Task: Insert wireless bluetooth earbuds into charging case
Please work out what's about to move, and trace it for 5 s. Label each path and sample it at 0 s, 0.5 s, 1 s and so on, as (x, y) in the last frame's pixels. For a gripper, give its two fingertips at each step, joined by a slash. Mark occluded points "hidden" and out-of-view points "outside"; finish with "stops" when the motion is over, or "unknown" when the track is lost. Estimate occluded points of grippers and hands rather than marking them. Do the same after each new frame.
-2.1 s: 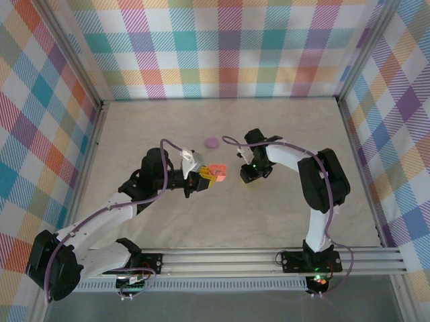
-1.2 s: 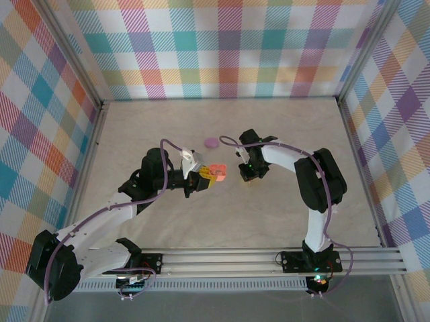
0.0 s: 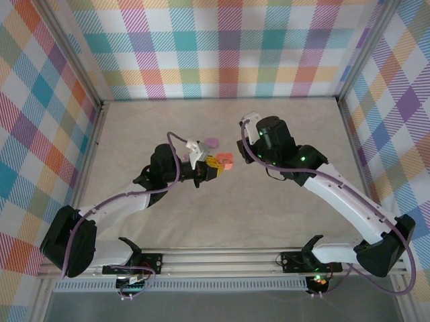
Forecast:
robot's left gripper: (222, 163)/(223, 165) (221, 160)/(223, 163) (221, 159)/(223, 162) (221, 159)/(223, 162) (221, 161)/(222, 163) (221, 161)/(222, 163) (221, 157)/(223, 159) (222, 154)/(223, 157) (222, 156)/(224, 158) stops
robot's right gripper: (240, 139)/(244, 137) (232, 143)/(235, 141) (229, 148)/(232, 146) (228, 151)/(231, 149) (226, 155)/(229, 152) (224, 154)/(229, 151) (221, 152)/(228, 148) (218, 145)/(227, 140) (229, 145)/(237, 141) (230, 154)/(237, 150) (232, 153)/(239, 148)

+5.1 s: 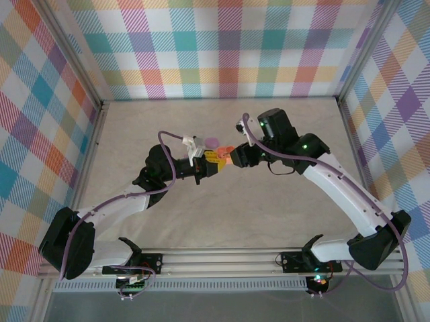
orange charging case: (225, 155) (226, 155) (228, 155) (231, 155) (232, 153) (234, 151) (234, 148) (234, 141) (234, 134) (234, 132) (234, 136)
robot's left gripper: (224, 158)/(225, 160) (224, 158)/(225, 160) (226, 158)/(227, 160) (229, 157)/(229, 160) (229, 156)/(230, 159) (231, 151)/(232, 154) (232, 150)/(232, 153) (229, 145)/(232, 157) (171, 140)/(196, 144) (147, 156)/(172, 152) (170, 157)/(193, 156)
robot's right gripper: (231, 153)/(239, 148) (236, 149)/(241, 146) (240, 131)/(245, 129) (226, 141)/(230, 140) (230, 147)/(233, 145) (240, 156)/(247, 151) (236, 154)/(240, 146) (234, 152)/(234, 150) (243, 131)/(245, 131) (233, 136)/(236, 136) (236, 135)/(243, 137)

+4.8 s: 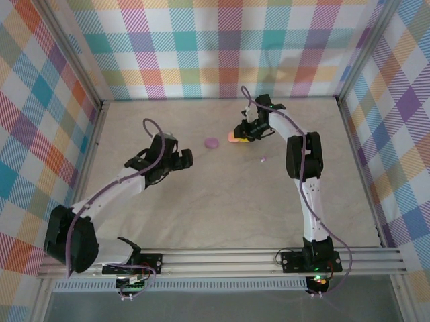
robot's left gripper: (162, 158)/(186, 156) (175, 156)/(197, 157) (179, 158)/(199, 161) (173, 163)/(192, 162) (174, 162)/(192, 161) (177, 160)/(193, 159) (181, 154)/(195, 156) (175, 155)/(190, 157) stops
robot's right gripper: (235, 137)/(239, 138) (240, 137)/(249, 137) (209, 135)/(218, 128) (205, 145)/(213, 133) (209, 148)/(215, 136) (214, 152)/(217, 144) (213, 155)/(220, 144) (204, 141)/(218, 137) (205, 147)/(220, 144) (205, 146)/(218, 143) (208, 147)/(215, 144)

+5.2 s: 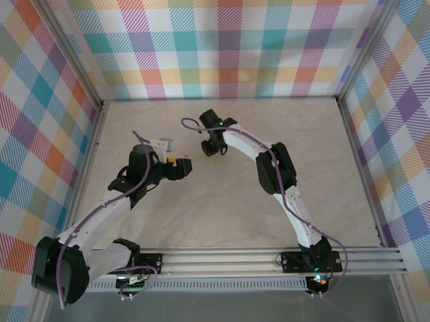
round purple charging case: hidden (210, 148) (218, 158) (222, 164) stops
robot's left gripper: (175, 159)/(191, 162) (182, 148)/(194, 159) (194, 147)/(201, 164) (210, 156)/(214, 174) (217, 156)/(220, 172) (220, 159)/(222, 175) (220, 161)/(222, 175) (221, 164)/(222, 175) (222, 166)/(222, 173) (221, 164)/(222, 170) (218, 162)/(219, 168)
robot's right gripper: (208, 150)/(214, 145) (209, 153)/(213, 146) (220, 165)/(222, 156) (224, 171)/(224, 161) (224, 173)/(223, 163) (224, 173)/(223, 163) (224, 173)/(223, 163) (224, 173)/(223, 163) (225, 174)/(224, 163) (229, 172)/(230, 152) (228, 166)/(232, 145)

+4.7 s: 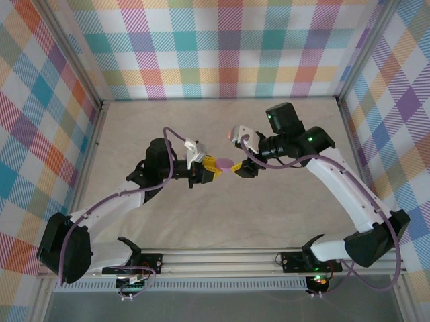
round purple charging case: (224, 165) (222, 163) (220, 161) (218, 159) stops
robot's left gripper: (219, 164)/(221, 170) (217, 162)/(219, 167) (216, 161)/(218, 167) (214, 159)/(216, 165) (213, 163)/(215, 168) stops
robot's right gripper: (232, 167)/(234, 145) (226, 165)/(229, 144) (223, 166)/(227, 145) (222, 161)/(227, 141) (224, 150)/(232, 131) (226, 147)/(236, 129) (253, 130)/(268, 127) (262, 153)/(272, 156) (263, 154)/(271, 156) (263, 155)/(269, 156) (261, 157)/(267, 158)

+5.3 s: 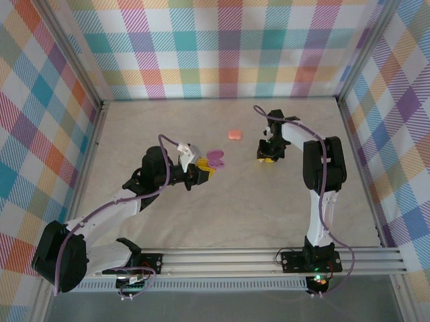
robot's right gripper: (261, 158)/(266, 159) (260, 156)/(266, 157) (261, 158)/(267, 158) (263, 157)/(265, 158) (260, 144)/(262, 144) (252, 138)/(255, 137) (227, 147)/(229, 145) (221, 154)/(223, 151) (216, 156)/(218, 152) (217, 157)/(219, 154) (215, 160)/(217, 157)

